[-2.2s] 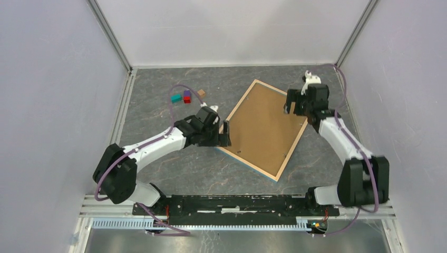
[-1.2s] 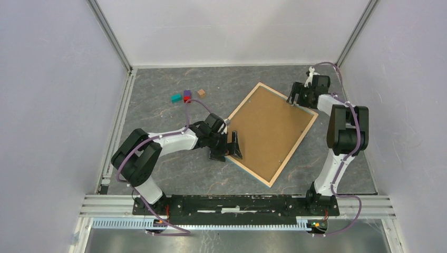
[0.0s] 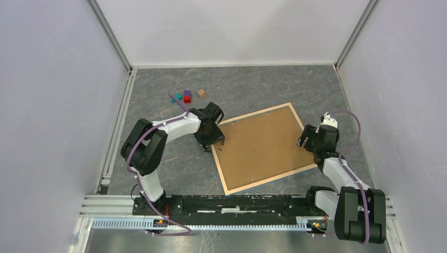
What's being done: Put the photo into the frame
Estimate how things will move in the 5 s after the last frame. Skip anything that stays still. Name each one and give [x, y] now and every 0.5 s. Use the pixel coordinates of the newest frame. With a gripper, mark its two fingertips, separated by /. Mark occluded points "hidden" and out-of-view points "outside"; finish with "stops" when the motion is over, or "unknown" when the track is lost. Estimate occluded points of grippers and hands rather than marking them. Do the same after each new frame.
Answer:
robot's left gripper: [213, 151]/[223, 144] [215, 159]/[224, 153] [213, 157]/[223, 149] [214, 156]/[220, 151] [213, 154]/[220, 151] [213, 154]/[219, 152] [211, 151]/[218, 150] [210, 149]/[216, 148] [211, 148]/[216, 148] [211, 148]/[214, 147] [208, 148]/[218, 146]

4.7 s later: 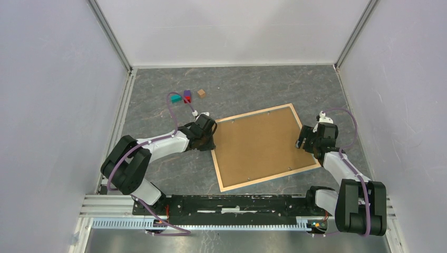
blue-edged wooden picture frame: [260, 146] [259, 146] [238, 141] [238, 141] [238, 141] [238, 141] [236, 141] [235, 142] [234, 144] stops
robot's left gripper: [212, 148]/[214, 147] [203, 147]/[220, 145] [215, 141]/[232, 142] [252, 159]/[264, 167] [259, 163]/[268, 173] [258, 166]/[260, 168] [258, 165]/[258, 165] [262, 163]/[262, 163] [258, 153]/[268, 165] [230, 138]/[245, 147] [240, 145]/[254, 155]
robot's right gripper: [296, 142]/[311, 146] [295, 142]/[310, 146] [272, 121]/[288, 120] [290, 131]/[310, 131] [297, 144]/[316, 147] [294, 143]/[313, 146] [283, 147]/[298, 151] [275, 148]/[281, 151] [274, 149]/[276, 151] [274, 145]/[276, 147] [274, 142]/[276, 144]

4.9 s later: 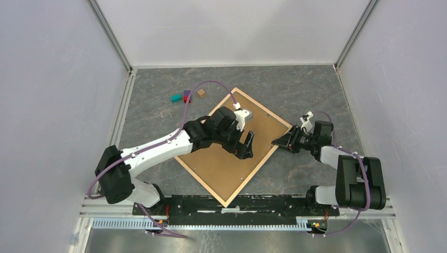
blue-edged wooden picture frame: [231, 145] [235, 143] [238, 140] [240, 133] [240, 123] [234, 114] [230, 114] [252, 120] [278, 128] [295, 133] [311, 137]
robot's left gripper: [238, 146]/[252, 155] [257, 149]/[273, 164] [250, 147]/[260, 163] [255, 151]/[258, 156] [255, 131]/[258, 135] [234, 97]/[238, 100] [198, 97]/[202, 96] [212, 117]/[214, 115] [254, 133]/[257, 131] [282, 138]/[285, 137] [259, 134]/[273, 127]
robot's right gripper: [274, 142]/[276, 144] [277, 139]/[279, 142] [280, 135]/[282, 138] [283, 130]/[285, 134] [301, 92]/[318, 97] [320, 81]/[342, 85] [311, 92]/[331, 95] [306, 98]/[325, 102] [305, 99]/[324, 102] [305, 101]/[324, 104] [290, 109]/[310, 106]

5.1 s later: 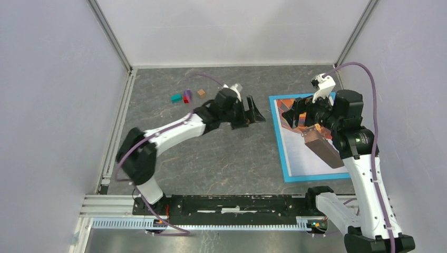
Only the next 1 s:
robot's left gripper: [250, 125]/[265, 120] [190, 88]/[210, 91] [150, 87]/[172, 89]
robot's right gripper: [284, 113]/[303, 106] [290, 117]/[311, 104] [300, 117]/[325, 104]

